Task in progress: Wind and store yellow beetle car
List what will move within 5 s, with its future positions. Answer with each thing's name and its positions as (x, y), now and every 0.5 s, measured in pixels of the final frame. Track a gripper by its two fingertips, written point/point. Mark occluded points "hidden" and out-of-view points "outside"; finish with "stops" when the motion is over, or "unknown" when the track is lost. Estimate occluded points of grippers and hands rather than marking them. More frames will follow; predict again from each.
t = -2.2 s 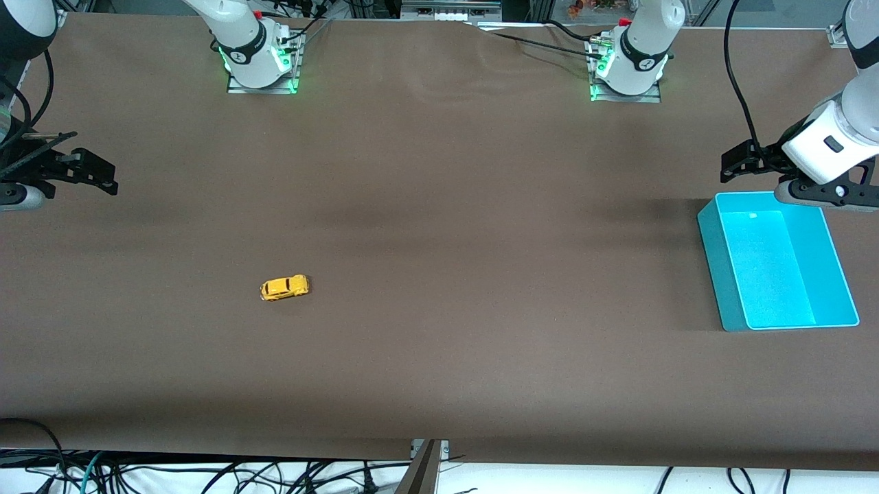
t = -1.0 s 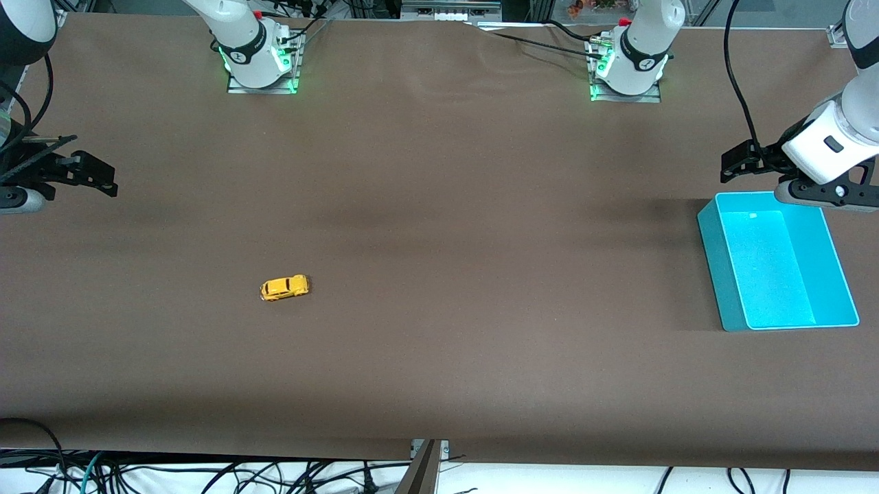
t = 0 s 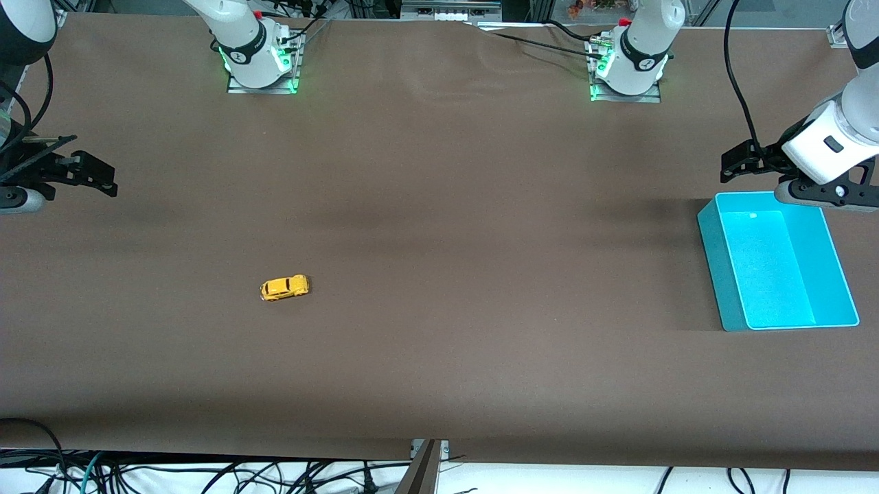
robot's right gripper: (55, 195)/(112, 191) (56, 195)/(112, 191) (99, 193)/(150, 187) (172, 233)/(206, 202) (215, 280)/(229, 240) (251, 293)/(256, 255) (276, 300)/(275, 265) (278, 299)/(276, 267) (279, 292)/(277, 277) stops

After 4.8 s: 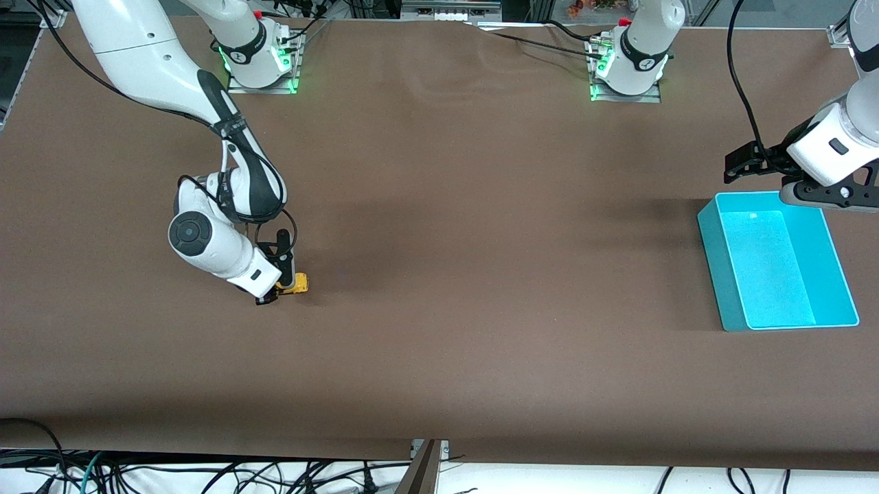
yellow beetle toy car: (284, 284) (273, 285) (258, 286) (243, 287) (231, 288) (321, 281) (411, 273) (576, 262) (672, 256) (680, 255) (680, 255)
robot's left gripper: (728, 177)/(781, 182) (728, 177)/(781, 182) (728, 177)/(781, 182) (728, 177)/(781, 182) (728, 177)/(781, 182) (729, 177)/(781, 182) (729, 177)/(781, 182) (728, 178)/(781, 183) (721, 191)/(772, 196) (703, 204)/(750, 216) (682, 219)/(723, 236)
robot's right gripper: (278, 291)/(277, 276) (265, 292)/(265, 278) (246, 294)/(246, 279) (225, 295)/(225, 280) (219, 296)/(219, 280) (225, 306)/(224, 271) (225, 307)/(226, 269) (230, 306)/(240, 267) (204, 303)/(231, 264) (173, 286)/(217, 256) (87, 273)/(144, 246)

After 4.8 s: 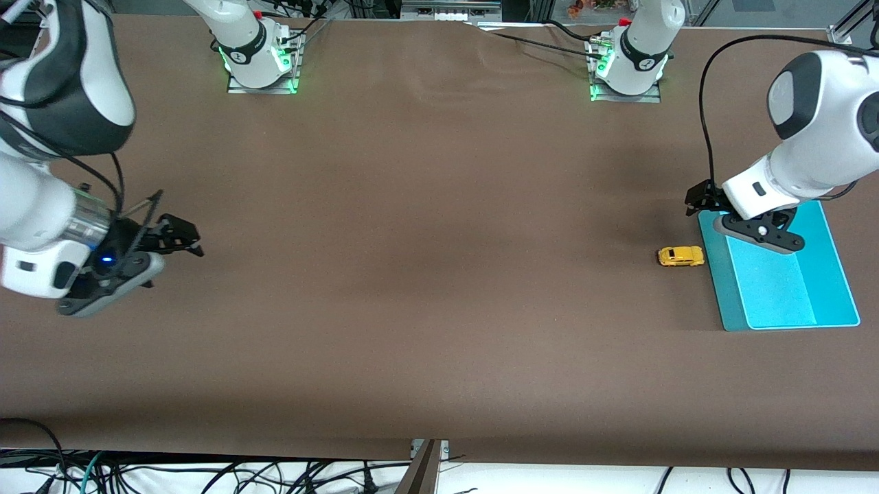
yellow beetle toy car: (680, 255) (680, 255) (680, 255) (680, 255) (680, 255) (685, 256) (690, 256) (707, 250) (741, 238) (774, 231) (756, 231)
robot's left gripper: (691, 211)/(735, 226) (678, 221)/(715, 242) (682, 231)/(707, 263) (678, 238)/(689, 272) (680, 239)/(690, 272) (681, 245)/(687, 270) (691, 253)/(696, 270) (693, 238)/(701, 255) (743, 229)/(750, 247) (781, 222)/(787, 239) (745, 223)/(749, 239)
robot's right gripper: (150, 281)/(197, 253) (49, 255)/(114, 230) (19, 211)/(84, 193) (16, 188)/(80, 181) (27, 190)/(88, 184) (32, 191)/(92, 184) stops

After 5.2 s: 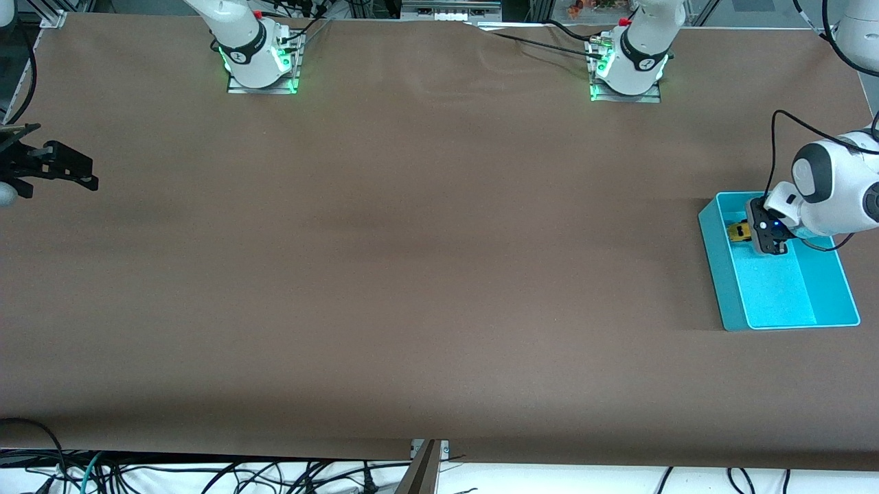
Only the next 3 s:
robot's left gripper: (747, 222)/(751, 238) (755, 210)/(764, 238) (779, 214)/(797, 250) (778, 195)/(814, 229) (745, 191)/(793, 209) (721, 195)/(769, 201) (718, 186)/(768, 192)

